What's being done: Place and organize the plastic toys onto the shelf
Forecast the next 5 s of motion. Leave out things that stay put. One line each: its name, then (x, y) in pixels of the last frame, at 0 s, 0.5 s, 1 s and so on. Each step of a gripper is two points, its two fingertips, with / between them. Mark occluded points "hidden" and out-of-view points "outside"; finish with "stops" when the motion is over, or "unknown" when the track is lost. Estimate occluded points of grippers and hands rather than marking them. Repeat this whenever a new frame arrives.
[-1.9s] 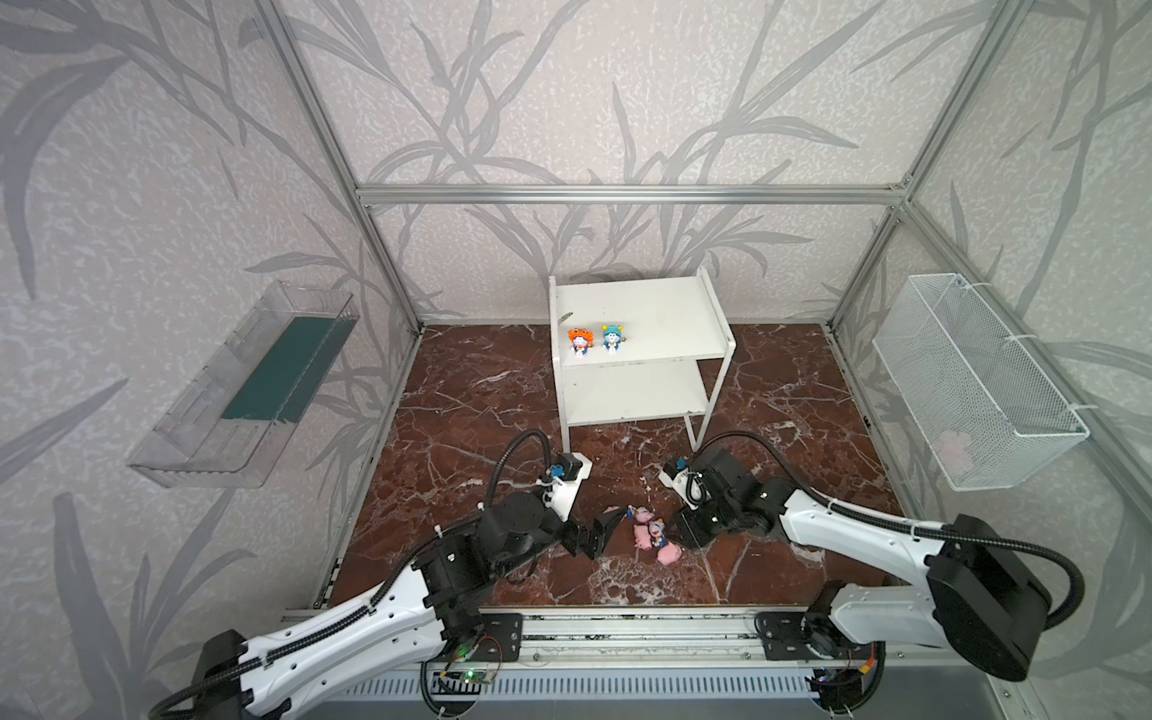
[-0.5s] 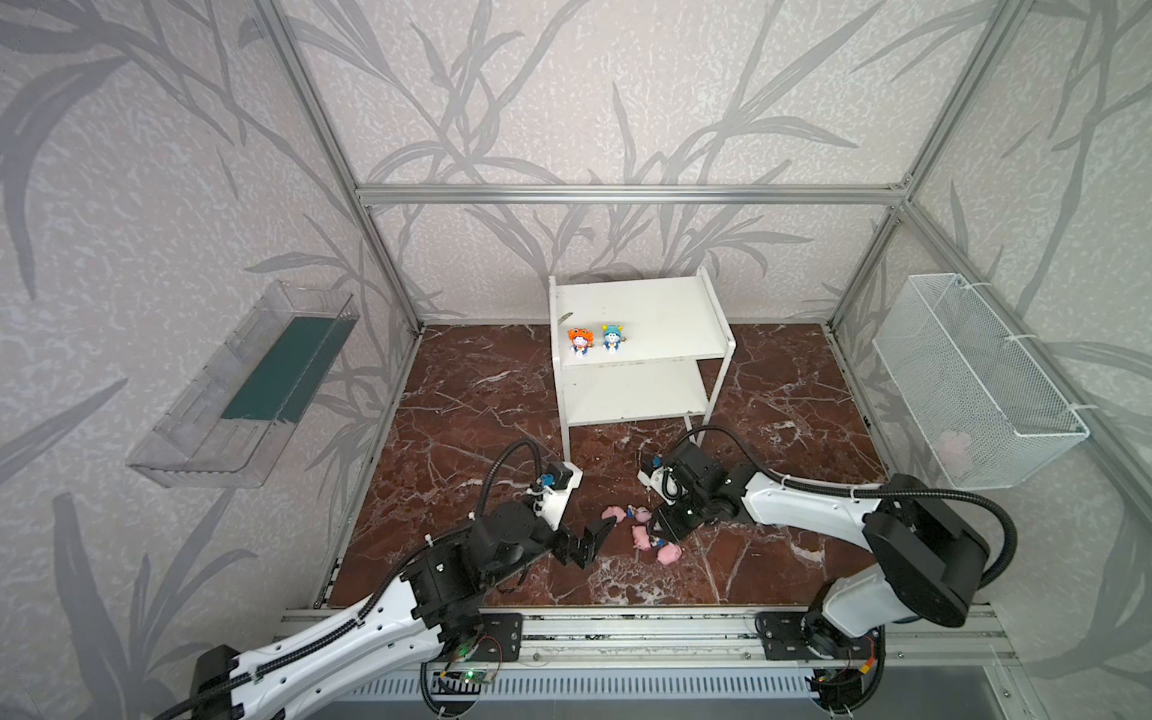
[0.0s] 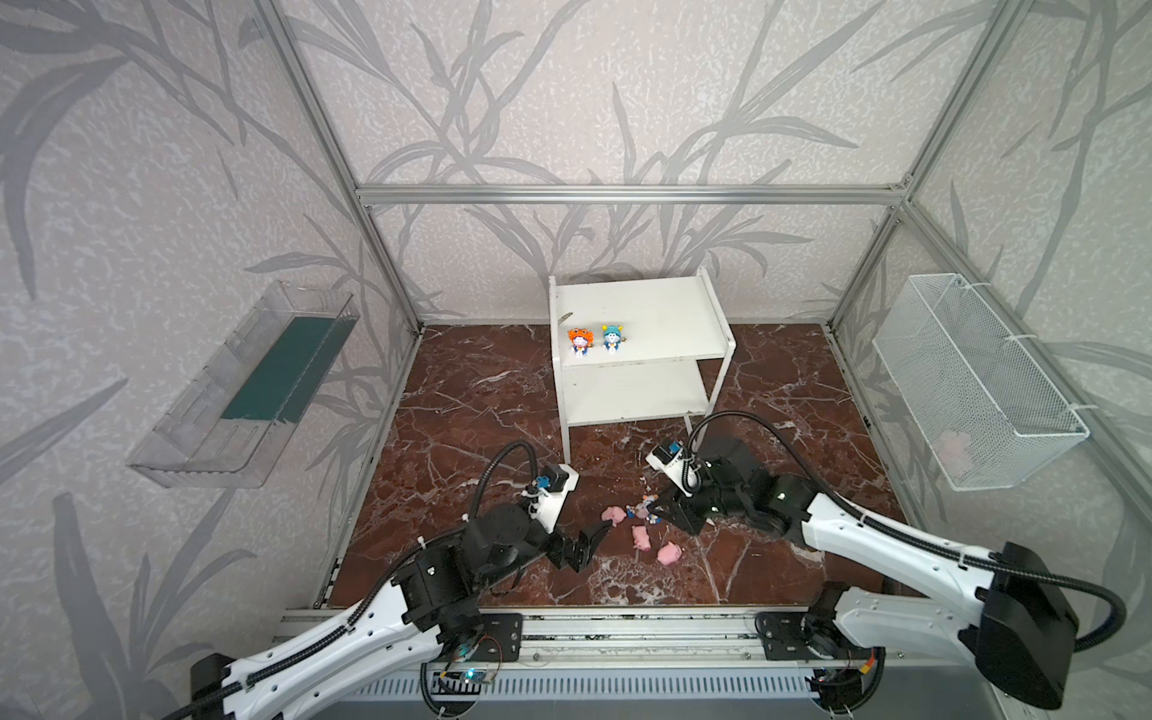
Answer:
white-hooded cat figurine: (653, 511) (648, 468) (651, 384) (646, 350) (644, 340) (647, 334) (652, 333) stops
robot's left gripper: (577, 487)/(613, 522) (582, 466)/(617, 511) (570, 445)/(608, 493) stops
robot's right gripper: (649, 509)/(655, 500) (647, 469)/(652, 455) (657, 369)/(663, 354) (641, 355)/(645, 341) (643, 342)/(649, 329) (647, 335)/(653, 322) (649, 336)/(657, 321) (659, 335)/(670, 315) (661, 344)/(672, 323) stops

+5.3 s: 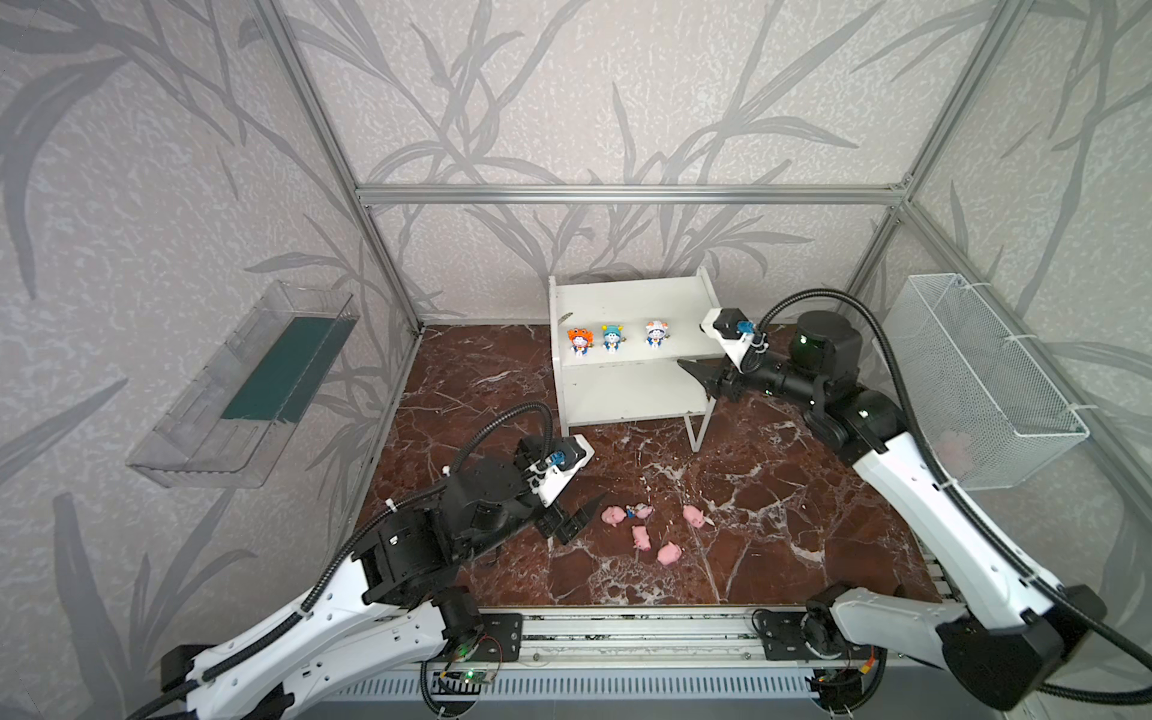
pink-hooded cat figurine: (639, 511) (639, 511) (639, 511) (639, 511) hidden hidden hidden (666, 532) (645, 525) stops
robot's right gripper: (678, 362)/(698, 329) (669, 484)/(692, 429) (648, 524)/(673, 496) (626, 495)/(632, 492) (624, 509)/(629, 506) (662, 526)/(672, 519) (672, 540)/(698, 536) (668, 539)/(696, 542) (633, 516)/(654, 517) (645, 537)/(661, 537) (623, 529)/(645, 532)

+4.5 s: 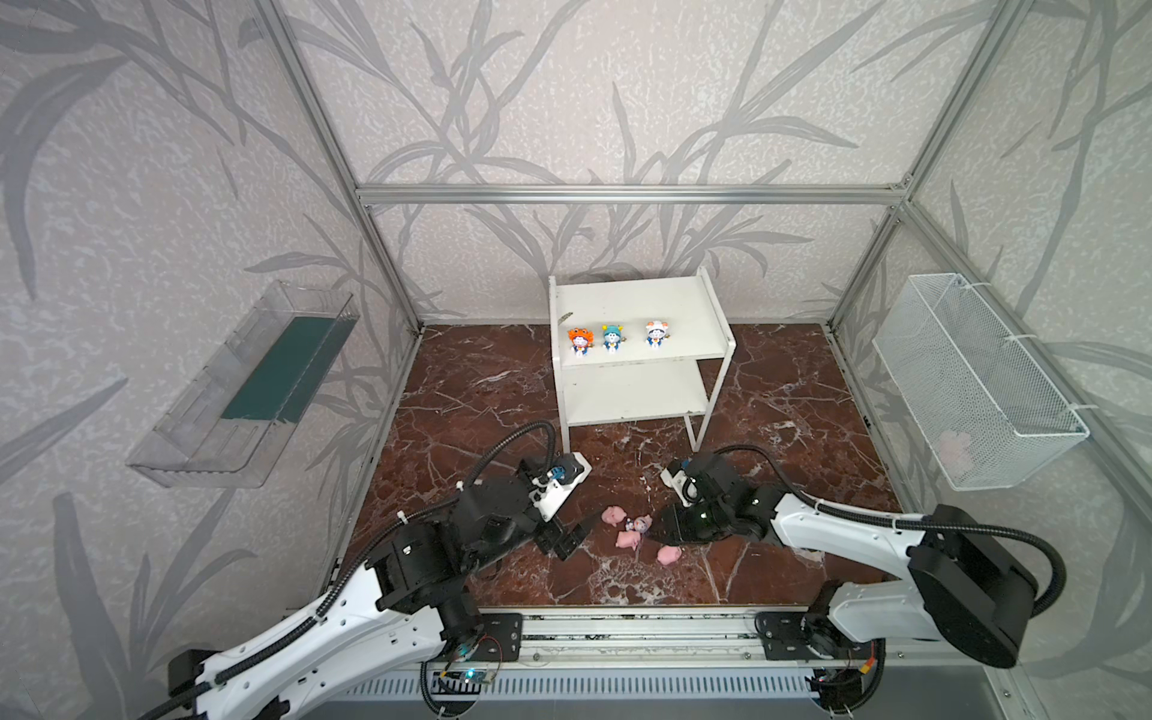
pink-hooded cat figurine: (639, 524) (636, 523) (634, 522) (632, 521) (635, 519) (643, 509) (665, 448) (688, 372) (692, 337) stops
robot's left gripper: (567, 462)/(602, 510) (567, 461)/(602, 509) (567, 460)/(602, 508) (566, 459)/(601, 507) (566, 459)/(601, 506) (567, 458)/(602, 505) (578, 452)/(612, 500) (584, 439)/(618, 490) (578, 437)/(613, 487) stops
robot's right gripper: (647, 536)/(663, 536) (624, 531)/(646, 534) (622, 510)/(640, 514) (624, 513)/(638, 514) (627, 514)/(636, 515) (634, 502)/(643, 499) (663, 454)/(671, 444) (689, 357)/(700, 347) (681, 333)/(690, 323) stops

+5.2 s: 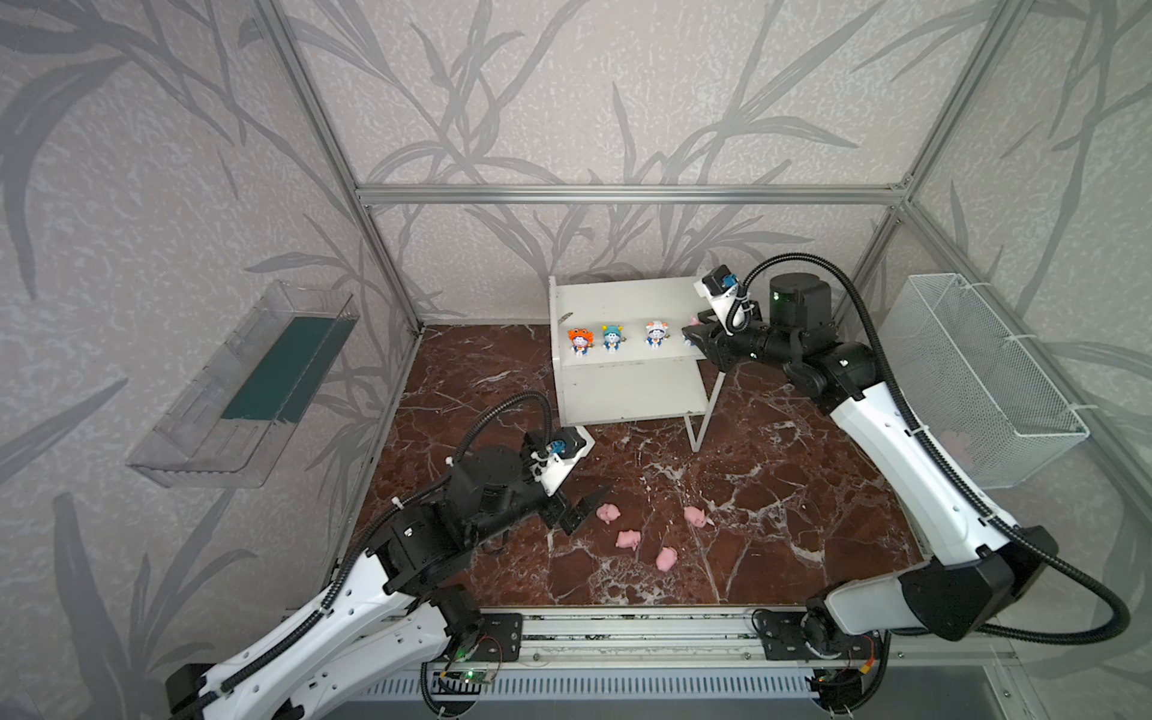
robot's left gripper: (575, 436)/(609, 485) (576, 436)/(610, 485) (576, 436)/(610, 486) (576, 436)/(610, 485) (576, 435)/(610, 484) (557, 401)/(601, 447) (548, 400)/(593, 446) (557, 413)/(598, 460) stops
robot's right gripper: (684, 330)/(698, 316) (692, 333)/(712, 315) (698, 338)/(719, 320) (702, 336)/(724, 318) (705, 336)/(728, 318) (706, 398)/(741, 364) (683, 516)/(711, 491) (716, 518)/(730, 519) (699, 517)/(708, 517) (684, 519)/(710, 512) (679, 531)/(700, 522)

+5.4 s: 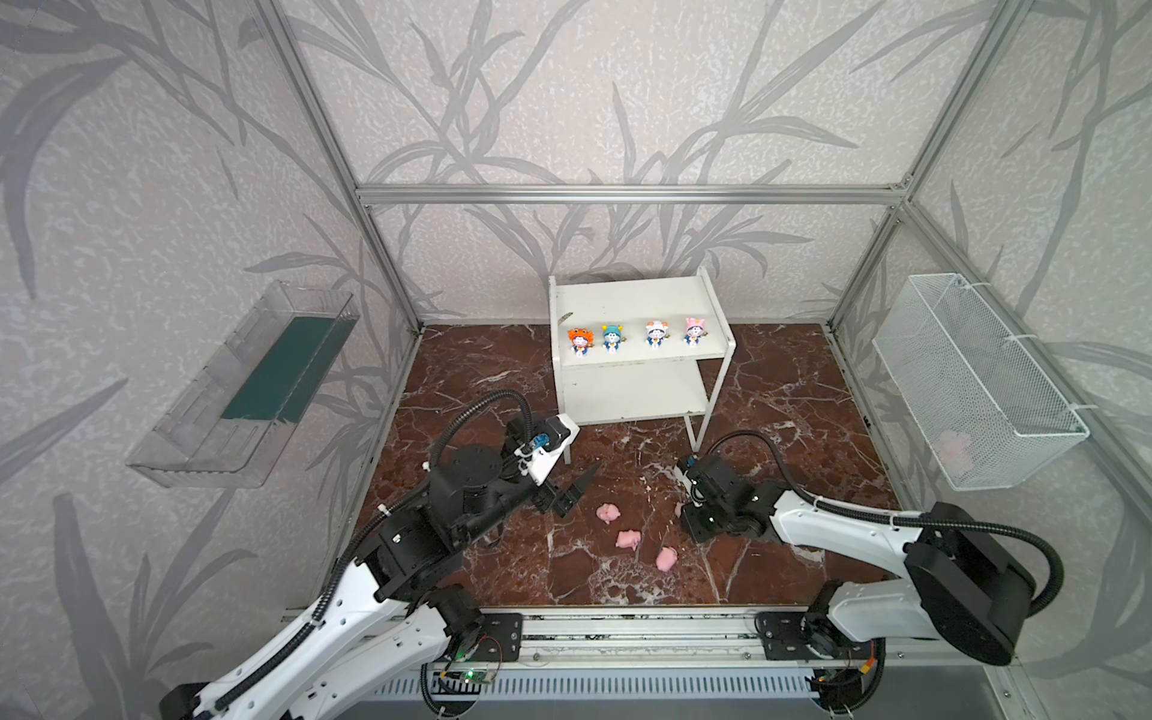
pink toy pig: (684, 515) (658, 486) (627, 455) (623, 467) (647, 486) (671, 506) (673, 501) (676, 500) (661, 476) (622, 435) (592, 412)
robot's left gripper: (559, 415)/(598, 462) (553, 416)/(594, 462) (541, 424)/(583, 468) (548, 430)/(587, 475) (555, 433)/(593, 478) (560, 435)/(597, 480) (559, 434)/(596, 478) (560, 435)/(596, 480) (560, 435)/(596, 480) (548, 433)/(587, 477) (530, 430)/(573, 468)
robot's right gripper: (680, 523)/(691, 518) (658, 495)/(666, 490) (617, 460)/(625, 456) (631, 485)/(639, 481) (665, 521)/(686, 510) (666, 520)/(691, 506) (665, 512)/(683, 502) (672, 511)/(684, 504) (665, 496)/(676, 489) (616, 440)/(627, 432) (589, 424)/(600, 416)

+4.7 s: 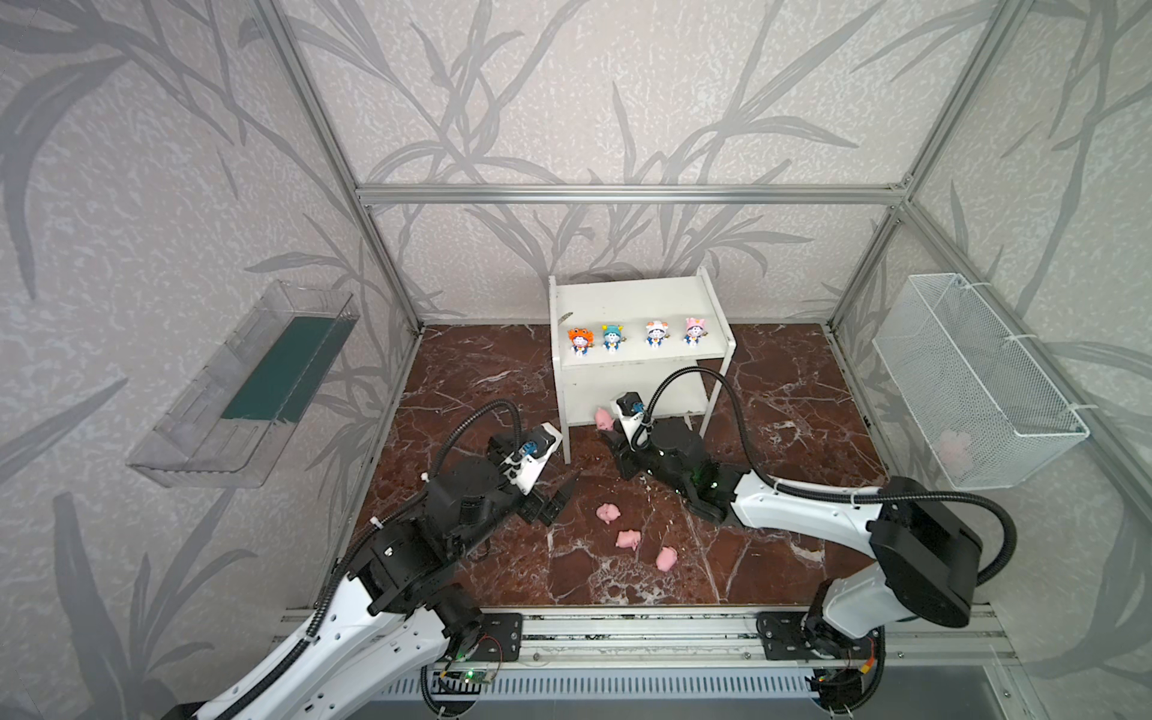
pink toy pig: (603, 419) (589, 407) stops
robot's right gripper: (601, 431)/(612, 423) (585, 416)/(596, 408) (582, 411)/(596, 403) (577, 415)/(596, 405) (603, 421)/(622, 411) (636, 473)/(646, 464) (632, 525)/(641, 515) (607, 516)/(619, 506) (605, 510)/(607, 509) (646, 506)/(646, 506) (688, 510)/(689, 509)

